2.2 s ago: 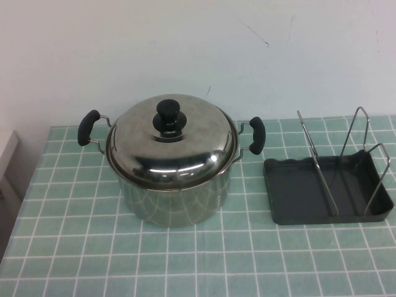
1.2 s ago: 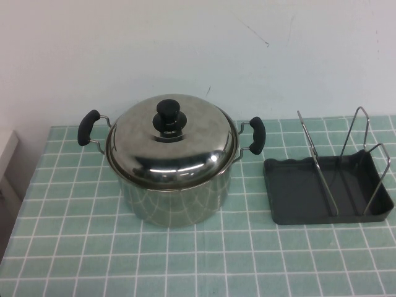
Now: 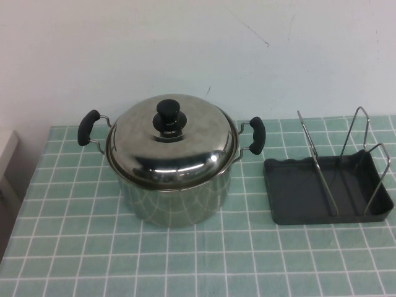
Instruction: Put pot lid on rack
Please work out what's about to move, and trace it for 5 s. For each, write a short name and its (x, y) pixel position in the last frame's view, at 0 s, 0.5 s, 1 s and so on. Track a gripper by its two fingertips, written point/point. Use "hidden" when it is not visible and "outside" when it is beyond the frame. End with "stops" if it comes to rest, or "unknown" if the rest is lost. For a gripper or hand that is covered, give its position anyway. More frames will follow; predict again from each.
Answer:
steel pot lid with black knob: (171, 141) (171, 141) (171, 141) (174, 131) (180, 115) (220, 94) (283, 70) (329, 62) (354, 56) (361, 57) (342, 107)
robot's left gripper: outside (84, 79)/(101, 86) (150, 94)/(182, 106) (160, 106)/(188, 115) (162, 85)/(180, 90) (152, 27)/(168, 24) outside/(261, 2) (281, 6)/(303, 13) (285, 16)/(323, 33) (249, 42)/(252, 44) (257, 100)/(257, 100)
robot's right gripper: outside outside outside outside outside outside (360, 115)/(361, 130) (394, 25)/(392, 36) (394, 27)/(394, 28) (375, 48)/(377, 49) (336, 109)/(339, 109)

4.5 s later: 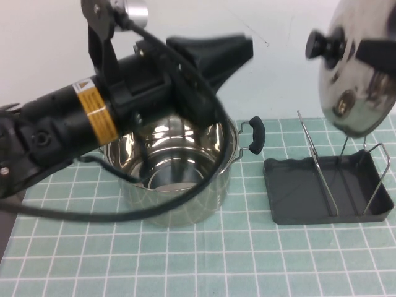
steel pot lid with black knob: (361, 57) (342, 107) (340, 127) (342, 134) (344, 140) stops
robot's left gripper: (249, 42)/(252, 44) (257, 100)/(257, 100) (252, 100)/(252, 100) (250, 106)/(251, 106) (163, 66)/(163, 66) outside outside outside outside outside outside
robot's right gripper: (375, 48)/(377, 49) (336, 109)/(339, 109) (333, 137)/(335, 136) (336, 138)/(357, 129) (395, 74)/outside outside outside outside outside outside outside

